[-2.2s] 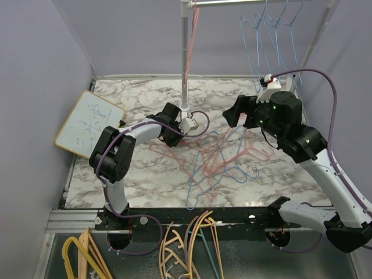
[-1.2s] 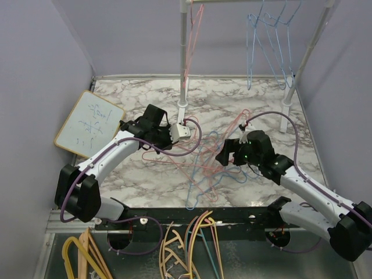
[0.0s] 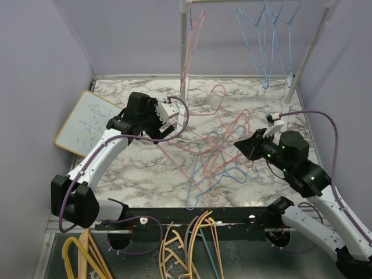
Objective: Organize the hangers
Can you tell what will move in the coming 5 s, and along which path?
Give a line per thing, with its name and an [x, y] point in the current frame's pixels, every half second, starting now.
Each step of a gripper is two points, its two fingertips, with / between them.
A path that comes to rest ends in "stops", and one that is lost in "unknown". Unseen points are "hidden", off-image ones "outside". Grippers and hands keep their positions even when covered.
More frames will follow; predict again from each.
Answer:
pink wire hanger: [212, 126] [248, 95] [244, 40] [225, 38] [205, 43] [193, 44] stops
pink wire hanger: [236, 145] [236, 145] [236, 145] [236, 145] [236, 145] [236, 145] [236, 145] [236, 145] [236, 145] [241, 141] [242, 140]
robot's left gripper: [155, 116]/[166, 135] [140, 113]/[155, 128] [137, 117]/[153, 132] [132, 121]/[149, 133] [136, 126]/[152, 139] [144, 134]/[155, 150] [168, 148]/[168, 168] [174, 154]/[171, 173] [179, 158]/[175, 172] [181, 168]/[180, 168] [181, 165]/[180, 165]
robot's right gripper: [236, 142]/[237, 142] [264, 112]/[265, 112] [264, 60]/[265, 60] [240, 49]/[241, 49] [214, 57]/[215, 56] [204, 70]/[225, 62] [239, 113]/[264, 109] [237, 132]/[259, 132] [230, 141]/[250, 141] [221, 154]/[239, 155] [212, 164]/[229, 163]

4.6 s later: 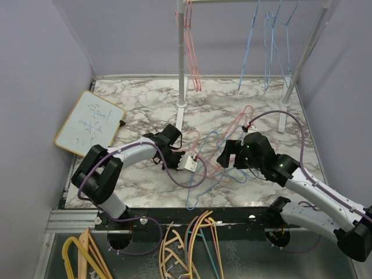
pink wire hanger: [194, 159] [195, 159] [195, 157] [200, 148] [212, 133] [230, 97] [230, 65] [223, 40] [200, 43] [197, 44] [194, 45]
robot's left gripper: [179, 170]/[179, 170] [180, 166]/[180, 166] [178, 166]/[178, 167] [187, 152]/[185, 161] [189, 115]/[190, 127] [162, 71]/[174, 96] [136, 95]/[155, 106] [136, 121]/[153, 133] [139, 133]/[154, 145] [151, 143]/[162, 159] [196, 135]/[205, 151]
robot's right gripper: [218, 159]/[236, 159] [209, 167]/[225, 167] [211, 168]/[212, 168] [216, 156]/[217, 156] [232, 144]/[233, 143] [246, 121]/[247, 121] [243, 67]/[244, 67] [229, 48]/[231, 48] [208, 60]/[210, 59] [196, 71]/[221, 62] [277, 87]/[306, 88]

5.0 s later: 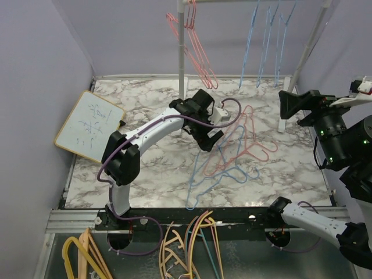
pink wire hanger: [242, 140] [242, 140] [242, 140] [242, 140] [245, 144] [247, 138] [208, 119] [200, 114] [199, 111] [199, 107] [204, 106]
robot's left gripper: [201, 135]/[210, 150] [226, 132]/[240, 144] [227, 136]/[240, 146] [227, 139]/[237, 146] [232, 143]/[232, 144] [228, 140]/[228, 140] [193, 121]/[193, 121] [178, 119]/[178, 119] [181, 116]/[181, 116] [181, 115]/[182, 115] [172, 119]/[187, 116]
robot's right gripper: [279, 89]/[308, 91] [280, 107]/[307, 111] [297, 118]/[322, 124] [288, 128]/[312, 132] [293, 130]/[315, 134] [285, 132]/[308, 137] [259, 136]/[280, 136] [211, 152]/[225, 155] [190, 142]/[201, 146] [177, 132]/[182, 133] [186, 133]/[187, 133]

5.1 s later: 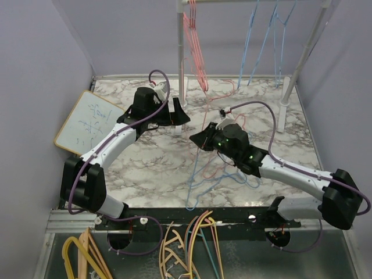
pink wire hanger: [195, 45] [192, 45] [188, 44] [187, 44] [188, 44] [187, 44] [187, 45] [187, 46] [187, 45] stops
pink wire hanger: [197, 45] [193, 45] [190, 44] stops
pink wire hanger: [206, 106] [222, 103] [234, 76] [242, 52] [251, 42] [234, 41] [217, 41] [208, 42] [205, 43] [210, 44] [209, 44]
robot's left gripper: [172, 118]/[188, 118] [159, 120]/[177, 124] [141, 121]/[160, 123] [140, 118]/[158, 121] [141, 119]/[158, 122] [133, 118]/[151, 120] [134, 120]/[151, 121] [136, 122]/[153, 123] [146, 130]/[160, 136] [170, 144]/[181, 155] [203, 136]/[216, 148]
robot's right gripper: [191, 137]/[192, 137] [222, 144]/[223, 143] [227, 105]/[228, 105] [251, 81]/[252, 80] [249, 71]/[251, 70] [229, 62]/[230, 62] [215, 68]/[216, 68] [204, 72]/[205, 72] [196, 78]/[218, 71] [240, 97]/[265, 92] [269, 116]/[296, 116]

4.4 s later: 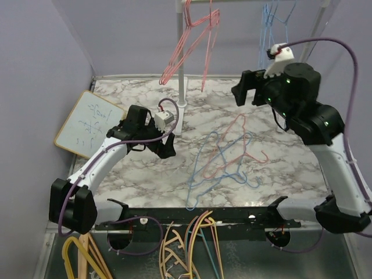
pink wire hanger: [210, 44] [209, 44] [208, 44] [207, 44] [207, 45] [206, 44] [201, 43] [196, 42] stops
pink wire hanger: [234, 149] [234, 149] [234, 149] [232, 149] [228, 150] [222, 140] [214, 122] [218, 117] [220, 116] [220, 115] [217, 107]
robot's left gripper: [164, 142]/[176, 154] [200, 137]/[212, 150] [212, 126]/[226, 137] [217, 131]/[228, 140] [224, 136]/[225, 137] [218, 124]/[218, 125] [197, 112]/[197, 112] [206, 107]/[207, 106] [208, 104]/[209, 103] [207, 109]/[207, 109] [196, 109]/[204, 111]
robot's right gripper: [232, 88]/[257, 83] [263, 114]/[290, 113] [287, 124]/[314, 127] [303, 132]/[330, 137] [293, 133]/[320, 138] [259, 141]/[282, 143] [226, 148]/[237, 147] [216, 145]/[224, 149] [198, 144]/[208, 148] [201, 137]/[202, 137] [206, 131]/[207, 131]

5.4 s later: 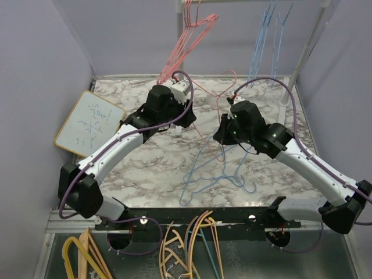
pink wire hanger: [188, 42] [189, 43] [191, 44] [194, 44] [196, 42] [196, 42] [191, 44] [189, 43] [188, 43] [189, 44] [193, 44]
pink wire hanger: [194, 42] [199, 42] [201, 44] [203, 44] [204, 44] [205, 44] [197, 45] [193, 43] [192, 43] [193, 44] [197, 44]
pink wire hanger: [210, 113] [224, 96] [231, 78] [228, 60] [224, 46] [221, 43] [212, 45] [207, 45] [206, 44] [206, 45] [210, 44]
robot's left gripper: [185, 112]/[195, 118] [150, 129]/[168, 141] [137, 131]/[156, 141] [127, 133]/[148, 142] [118, 134]/[140, 141] [108, 133]/[131, 137] [109, 135]/[131, 137] [128, 131]/[147, 138] [165, 146]/[177, 159] [192, 149]/[202, 163] [206, 147]/[215, 161]
robot's right gripper: [216, 136]/[217, 136] [227, 113]/[228, 113] [238, 103]/[239, 103] [226, 81]/[227, 81] [228, 69]/[229, 68] [226, 60]/[228, 59] [212, 66]/[214, 65] [223, 70]/[248, 65] [249, 128]/[270, 124] [266, 127]/[289, 127] [279, 134]/[303, 136]

